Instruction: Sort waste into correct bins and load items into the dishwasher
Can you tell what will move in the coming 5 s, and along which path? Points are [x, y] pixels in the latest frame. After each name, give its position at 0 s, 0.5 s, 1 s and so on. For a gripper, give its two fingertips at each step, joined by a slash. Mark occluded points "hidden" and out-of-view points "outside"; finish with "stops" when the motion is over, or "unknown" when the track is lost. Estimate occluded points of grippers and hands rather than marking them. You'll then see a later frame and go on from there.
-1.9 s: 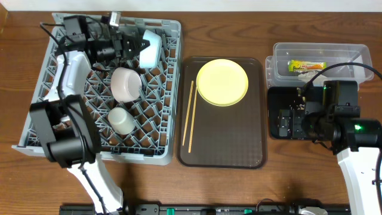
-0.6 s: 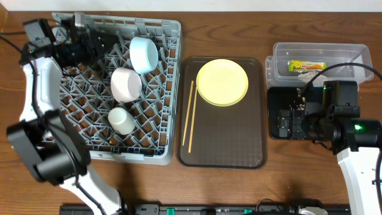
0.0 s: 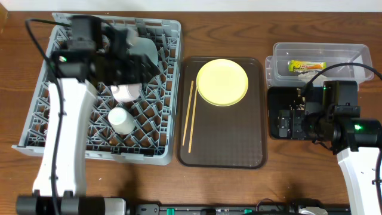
wooden chopstick: [193, 119] [193, 119] [193, 119] [194, 119] [196, 119] [198, 119] [199, 108] [180, 94] [164, 94] [162, 106] [162, 106]
yellow plate: [222, 82] [222, 82] [222, 82] [222, 82] [222, 82] [222, 82] [231, 82] [235, 81] stops
left gripper: [159, 72]/[149, 81] [196, 99]/[190, 113] [202, 113]/[189, 116] [206, 121]/[190, 117] [203, 121]/[193, 118] [201, 120]/[196, 119] [201, 110]/[196, 109] [181, 100]/[177, 98] [168, 95]/[161, 93] [178, 101]/[165, 97] [197, 110]/[185, 106]

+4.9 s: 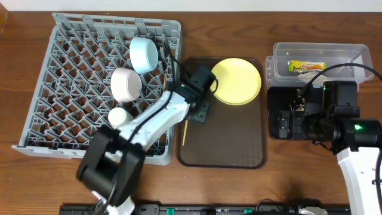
wooden chopstick: [188, 113] [188, 115] [188, 117] [173, 100] [167, 97] [168, 108] stops
yellow plate: [235, 81] [235, 81] [235, 81] [235, 81] [235, 81] [235, 81] [235, 81] [235, 81] [235, 81] [231, 84] [219, 94]
left gripper: [198, 110]/[184, 105] [195, 112]/[186, 108] [192, 113]/[187, 111] [176, 102]/[171, 100] [169, 96]/[162, 94] [169, 97]/[159, 94] [194, 97]/[183, 99] [236, 100]/[226, 109] [238, 99]/[228, 110] [226, 103]/[223, 107] [225, 110]/[222, 114]

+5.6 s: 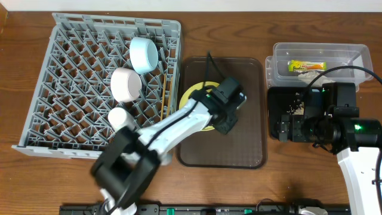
yellow plate: [205, 106] [194, 86] [169, 70] [170, 72] [169, 77] stops
left gripper: [223, 118]/[220, 122] [210, 99]/[206, 103] [181, 75]/[177, 79] [183, 67]/[177, 73] [179, 67]/[172, 72] [166, 70]/[160, 82] [141, 99]/[137, 116] [131, 130]/[106, 127] [122, 146]/[66, 156] [120, 149]/[58, 162] [120, 149]/[58, 162]
right gripper: [281, 140]/[281, 116] [281, 140]/[281, 116] [281, 140]/[281, 116] [281, 140]/[281, 116] [281, 140]/[281, 116] [280, 134]/[281, 110] [274, 126]/[275, 102] [273, 140]/[277, 117] [280, 156]/[283, 132] [284, 142]/[308, 133] [282, 128]/[316, 124]

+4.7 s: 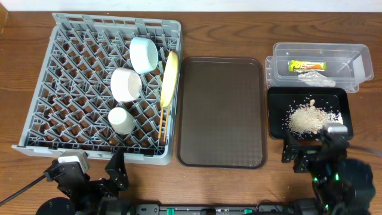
left gripper: [120, 149]/[58, 162] [120, 149]/[58, 162] [120, 149]/[58, 162] [120, 149]/[58, 162] [120, 149]/[58, 162] [125, 138]/[75, 151] [131, 128]/[85, 141] [135, 120]/[93, 133] stops
right gripper: [286, 134]/[319, 131] [279, 124]/[314, 119] [272, 123]/[306, 119] stops

